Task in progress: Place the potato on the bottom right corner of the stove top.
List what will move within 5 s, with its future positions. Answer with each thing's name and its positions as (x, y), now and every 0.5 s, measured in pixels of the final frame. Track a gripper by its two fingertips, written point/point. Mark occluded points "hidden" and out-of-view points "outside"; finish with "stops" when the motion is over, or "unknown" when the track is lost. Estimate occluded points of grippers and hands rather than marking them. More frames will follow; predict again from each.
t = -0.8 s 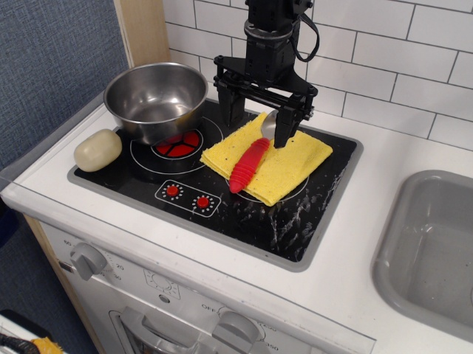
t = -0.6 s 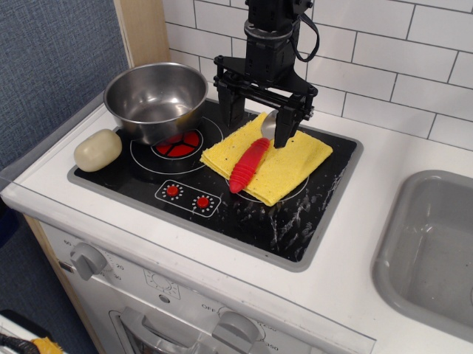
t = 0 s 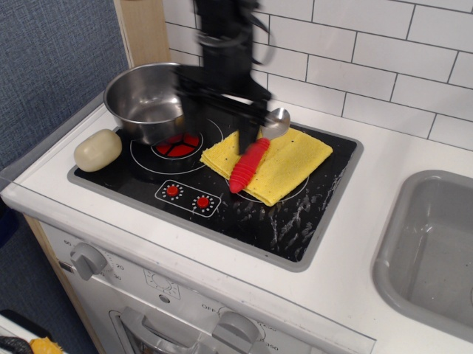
beige potato: (98, 150) (98, 150) (101, 151) (104, 153) (109, 146) (157, 156) (251, 212) (270, 223) (291, 236) stops
black robot gripper: (192, 133)/(244, 153) (107, 127)/(154, 142) (63, 132)/(107, 144) (79, 152)/(122, 165) (90, 153)/(132, 169) (139, 164)/(186, 184) (228, 218)/(274, 247) (244, 223)/(293, 254) (248, 206)/(303, 234) (243, 181)/(300, 206) (242, 179)/(300, 205)

